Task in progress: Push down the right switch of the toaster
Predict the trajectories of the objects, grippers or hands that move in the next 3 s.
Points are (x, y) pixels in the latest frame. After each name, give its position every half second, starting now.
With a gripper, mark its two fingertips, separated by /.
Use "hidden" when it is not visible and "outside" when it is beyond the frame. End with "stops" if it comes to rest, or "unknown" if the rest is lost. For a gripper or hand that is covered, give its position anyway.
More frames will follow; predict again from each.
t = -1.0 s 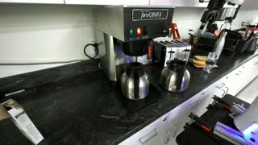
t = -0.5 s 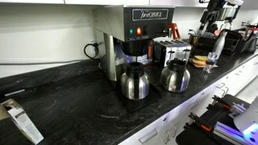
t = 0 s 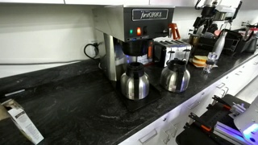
black two-finger robot gripper: (193, 35)/(202, 37) (191, 38)/(196, 39) (191, 41)/(193, 41) (190, 44)/(191, 44) (187, 46)/(189, 47) (189, 47)/(190, 47) (187, 49)/(189, 49)

